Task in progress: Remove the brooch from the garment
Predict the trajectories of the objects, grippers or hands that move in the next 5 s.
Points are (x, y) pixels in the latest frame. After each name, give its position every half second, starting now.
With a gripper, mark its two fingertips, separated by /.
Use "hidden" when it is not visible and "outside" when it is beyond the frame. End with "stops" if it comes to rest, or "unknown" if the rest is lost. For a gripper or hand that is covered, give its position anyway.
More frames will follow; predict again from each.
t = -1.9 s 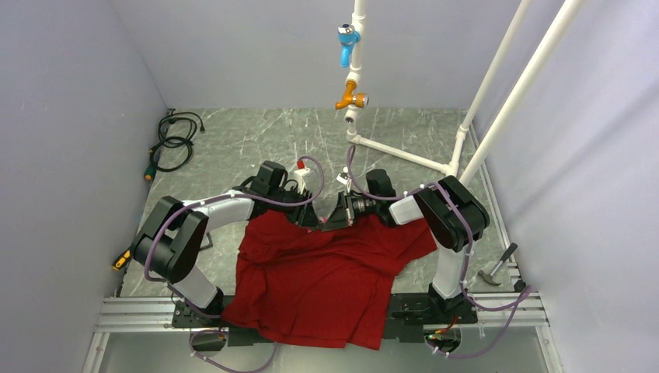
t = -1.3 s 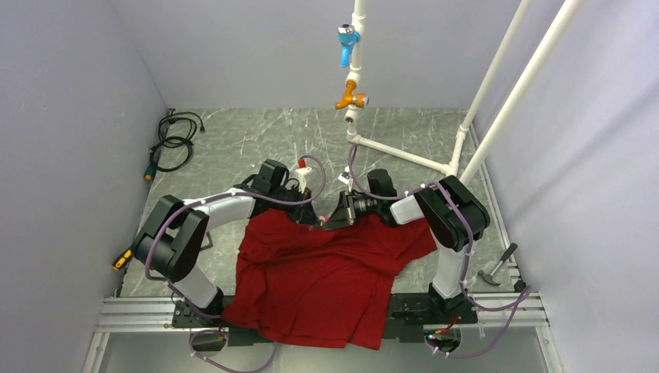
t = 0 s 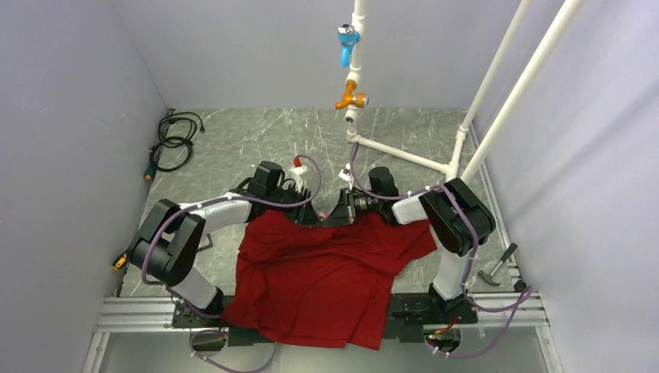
pink flower brooch: (320, 219) (321, 219) (320, 218) (320, 217) (319, 216) (320, 217) (319, 218) (314, 218) (308, 218) (297, 218) (287, 214)
robot's left gripper: (316, 219)/(321, 223) (315, 216)/(321, 219) (312, 216)/(318, 220) (314, 216)/(317, 221) (315, 215)/(317, 219) (318, 218)/(319, 219) (317, 219)/(317, 219) (310, 217)/(310, 217) (304, 217)/(304, 217) (294, 216)/(294, 216) (282, 210)/(282, 210)
robot's right gripper: (323, 224)/(323, 224) (323, 224)/(324, 224) (324, 224)/(324, 224) (323, 223)/(324, 223) (323, 221)/(323, 221) (323, 222)/(323, 222) (323, 224)/(325, 222) (325, 230)/(328, 227) (327, 230)/(330, 227) (331, 228)/(335, 223) (332, 229)/(337, 221)

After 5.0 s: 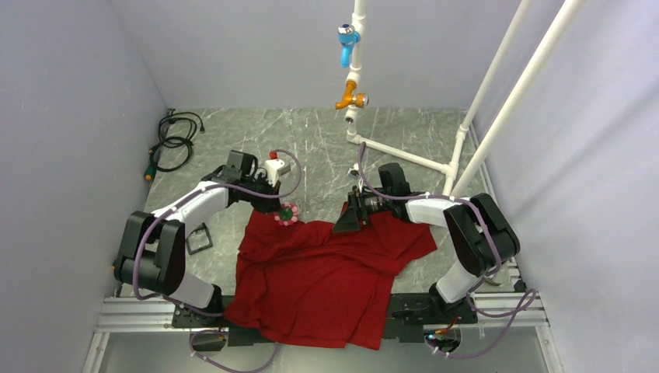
pink flower brooch: (286, 213) (308, 197) (318, 197) (327, 197) stops
robot's left gripper: (282, 209)/(282, 209) (301, 193)/(301, 193) (317, 195)/(317, 195) (321, 193)/(321, 193) (320, 195)/(320, 195) (320, 195)/(320, 195) (301, 192)/(310, 202) (310, 197)/(320, 215) (321, 201)/(329, 213) (321, 197)/(324, 200) (322, 195)/(326, 198)
robot's right gripper: (333, 229)/(337, 221) (329, 215)/(333, 207) (326, 203)/(328, 199) stops

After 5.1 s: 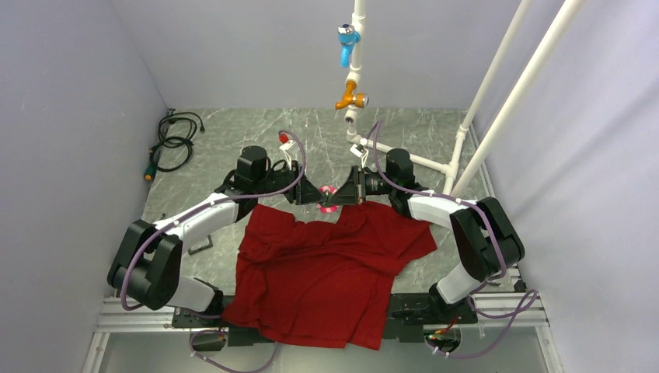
robot's left gripper: (323, 195)/(326, 197) (324, 195)/(326, 197) (324, 195)/(326, 197) (326, 196)/(328, 197) (328, 196)/(330, 198) (329, 198)/(331, 200) (324, 194)/(329, 200) (318, 192)/(322, 196) (323, 199)/(325, 201) (322, 201)/(322, 201) (294, 196)/(294, 196)

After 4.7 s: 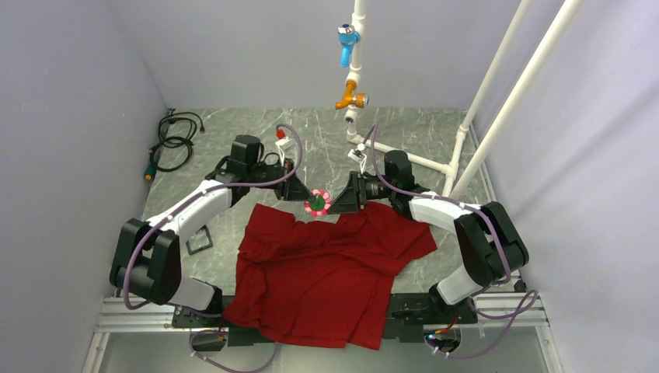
robot's left gripper: (314, 198)/(314, 198) (266, 200)/(266, 200) (210, 222)/(210, 222) (191, 231)/(191, 231) (196, 229)/(196, 229) (198, 231)/(198, 231) (196, 230)/(196, 230) (197, 232)/(198, 236) (199, 231)/(201, 245) (199, 229)/(202, 246) (198, 220)/(204, 246)

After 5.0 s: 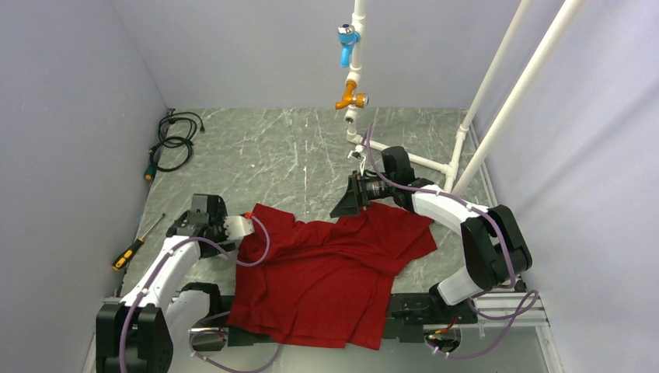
robot's left gripper: (198, 218)/(205, 245) (215, 205)/(224, 234) (268, 191)/(271, 208) (270, 207)/(272, 218) (240, 206)/(240, 206) (229, 187)/(235, 196) (288, 200)/(290, 212) (294, 223)/(294, 223) (296, 230)/(297, 242) (289, 204)/(291, 217) (289, 212)/(289, 212)
robot's right gripper: (331, 214)/(335, 208) (341, 211)/(347, 204) (368, 214)/(378, 206) (373, 213)/(386, 206) (377, 211)/(390, 204) (377, 211)/(389, 204) (374, 208)/(385, 202) (374, 207)/(384, 202) (371, 207)/(380, 203) (364, 209)/(373, 205) (363, 209)/(372, 204)

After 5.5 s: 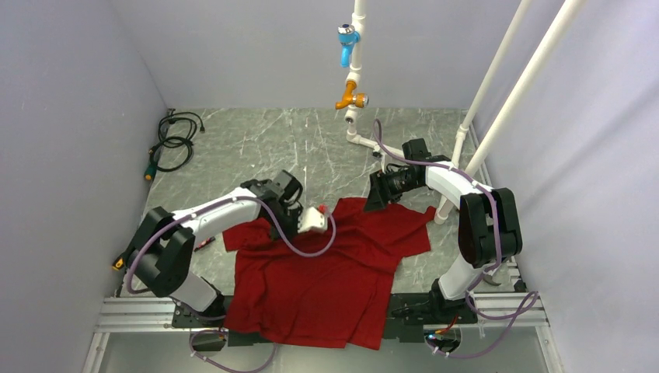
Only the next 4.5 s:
robot's left gripper: (291, 240)/(291, 240) (290, 234)/(289, 247) (281, 207)/(287, 216) (288, 229)/(289, 230) (278, 192)/(278, 192) (268, 225)/(268, 225) (284, 193)/(288, 203) (291, 208)/(297, 214) (295, 213)/(295, 213) (295, 171)/(295, 171)
robot's right gripper: (364, 210)/(372, 205) (366, 211)/(374, 206) (363, 204)/(372, 197) (366, 213)/(374, 207) (374, 211)/(375, 211) (383, 221)/(384, 220) (379, 227)/(385, 220) (363, 213)/(371, 208) (360, 213)/(360, 213) (369, 180)/(369, 180)

